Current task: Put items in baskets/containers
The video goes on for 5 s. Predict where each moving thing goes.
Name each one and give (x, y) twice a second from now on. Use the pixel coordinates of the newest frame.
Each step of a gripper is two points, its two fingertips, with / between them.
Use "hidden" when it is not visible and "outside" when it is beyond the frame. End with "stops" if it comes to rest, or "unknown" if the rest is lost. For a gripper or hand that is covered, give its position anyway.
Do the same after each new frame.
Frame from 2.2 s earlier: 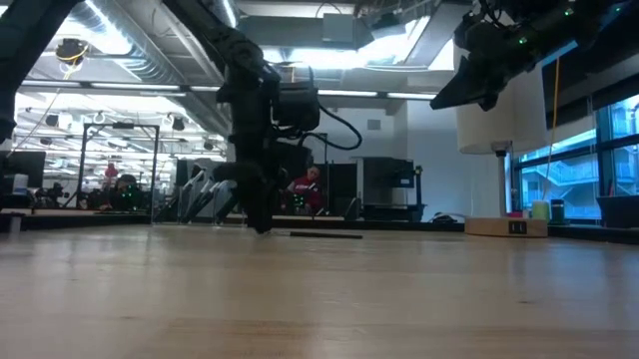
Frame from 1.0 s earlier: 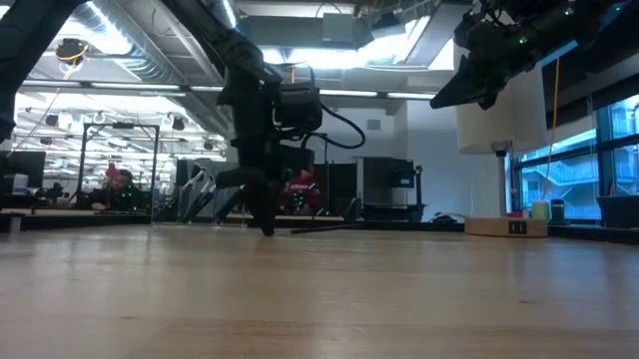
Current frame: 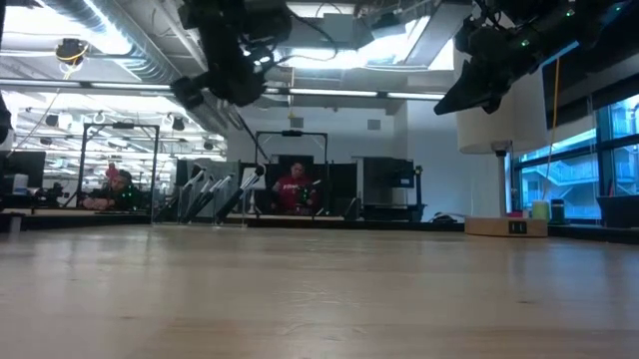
thin black makeup brush: (250, 134) (230, 152) (210, 170) (194, 185) (193, 190) stops
robot's left gripper: (234, 103)/(233, 103) (185, 110)/(185, 110) (191, 127)/(191, 127) (194, 152)/(194, 152) (212, 148)/(201, 149) (225, 103)/(223, 115) (270, 130)/(277, 130) (265, 71)/(268, 67) (212, 40)/(212, 34) (198, 60)/(199, 55) (197, 55)/(197, 54)
robot's right gripper: (436, 112)/(436, 113) (436, 115)/(436, 116) (434, 124)/(434, 124) (434, 124)/(434, 124) (434, 124)/(434, 125) (438, 128)/(438, 129) (442, 121)/(441, 122) outside outside outside outside

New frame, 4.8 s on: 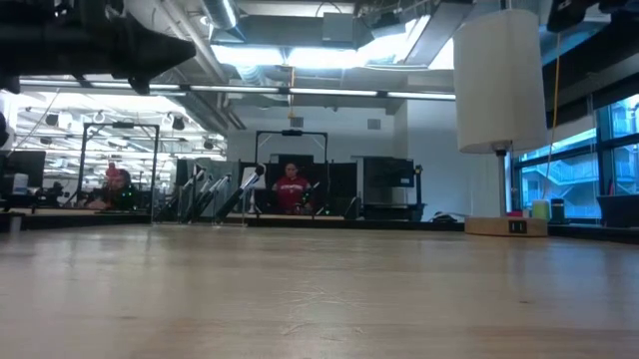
robot's left gripper: (197, 50)/(196, 47) (197, 55)/(197, 55) (196, 44)/(196, 44) (196, 43)/(196, 43) (188, 46)/(188, 46) (190, 75)/(190, 75) (186, 80)/(186, 80) (168, 73)/(168, 73) (159, 80)/(159, 80) stops
robot's right gripper: outside outside (509, 31)/(508, 33) (503, 67)/(502, 68) (514, 59)/(512, 60) (524, 69)/(523, 70) (517, 71)/(515, 72) (517, 71)/(515, 72) (516, 74)/(514, 75) (521, 42)/(519, 43) (522, 50)/(520, 50)

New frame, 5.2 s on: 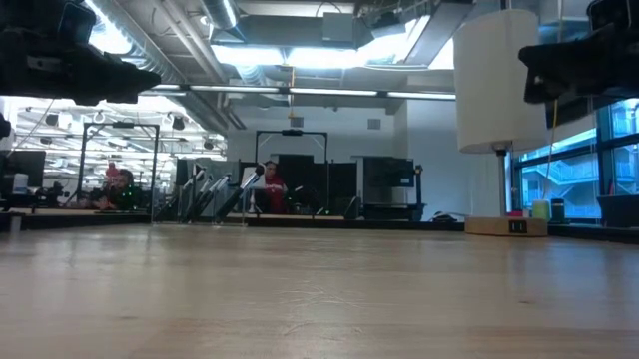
robot's right gripper: (522, 52)/(520, 53) (522, 76)/(520, 77) (523, 85)/(521, 86) stops

